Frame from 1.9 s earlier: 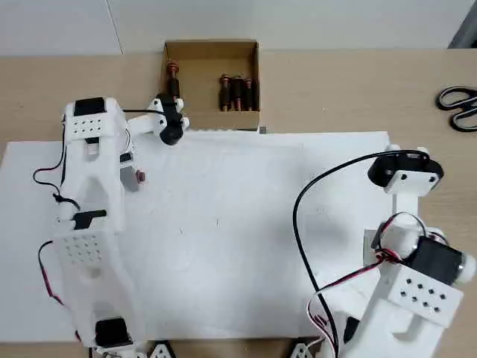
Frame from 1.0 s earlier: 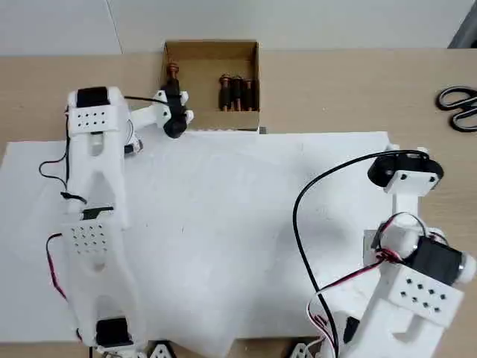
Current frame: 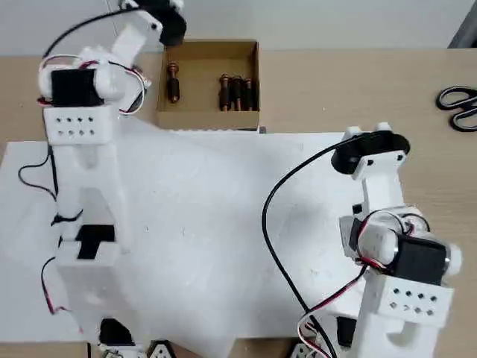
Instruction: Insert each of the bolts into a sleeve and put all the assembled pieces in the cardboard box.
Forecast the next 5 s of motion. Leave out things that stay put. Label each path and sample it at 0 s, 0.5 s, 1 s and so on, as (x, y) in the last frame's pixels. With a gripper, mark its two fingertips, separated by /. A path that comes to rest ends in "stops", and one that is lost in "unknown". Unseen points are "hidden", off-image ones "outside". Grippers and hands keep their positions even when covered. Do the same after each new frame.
copper bolt: (125, 90) (126, 96) (154, 143) (183, 175) (204, 194) (210, 196) (212, 205) (221, 213) stops
black sleeve: hidden hidden hidden (262, 224) (240, 233) (238, 233) stops
left gripper: (127, 75)/(138, 82) (115, 74)/(132, 75) (135, 127)/(151, 122) (164, 165)/(179, 158) (187, 187)/(202, 182) (193, 190)/(208, 187) (193, 196)/(209, 194) (203, 202)/(219, 202) stops
right gripper: (350, 218)/(365, 216) (329, 209)/(344, 205) (295, 221)/(310, 214) (255, 230)/(270, 221) (235, 239)/(249, 230) (232, 239)/(246, 229) stops

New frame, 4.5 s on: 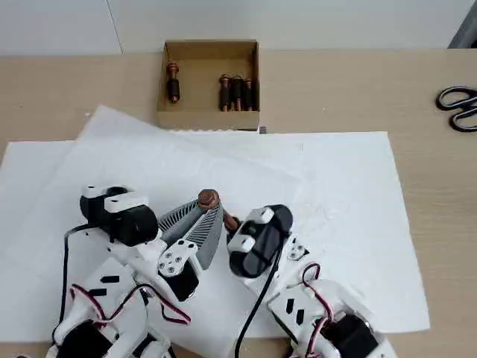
copper bolt: (221, 213) (221, 216) (221, 218) (222, 225) (224, 232) (223, 233) (232, 233) (250, 208) (269, 177) hidden hidden
black sleeve: (236, 231) (235, 231) (234, 232) (232, 232) (229, 234) (225, 236) (233, 236) (250, 210) (270, 179) hidden hidden
left gripper: (203, 202)/(219, 202) (204, 205)/(220, 206) (204, 208)/(220, 210) (207, 215)/(223, 217) (209, 221)/(225, 224) (207, 223)/(231, 241) (180, 222)/(217, 236) (151, 206)/(178, 217) (124, 186)/(133, 195) (137, 194)/(145, 202) (140, 199)/(148, 206)
right gripper: (231, 238)/(244, 227) (230, 238)/(243, 228) (228, 239)/(242, 228) (226, 239)/(240, 228) (223, 241)/(238, 229) (220, 242)/(234, 231) (226, 242)/(240, 231) (241, 215)/(258, 205) (259, 181)/(277, 174) (226, 111)/(242, 105) (211, 74)/(226, 68)

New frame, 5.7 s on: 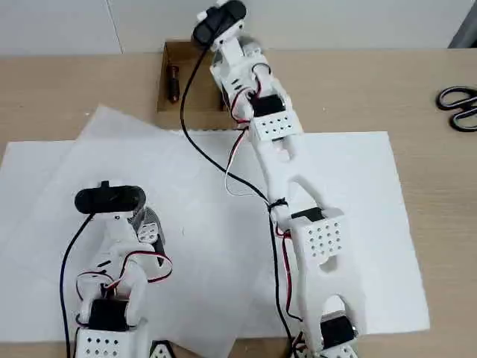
right gripper: (205, 66)/(231, 51) (203, 65)/(249, 32) (219, 56)/(252, 34) (272, 69)/(296, 51) (346, 136)/(363, 131) (344, 194)/(357, 192) (325, 219)/(336, 216) (315, 224)/(326, 221) (312, 229)/(323, 226) stops

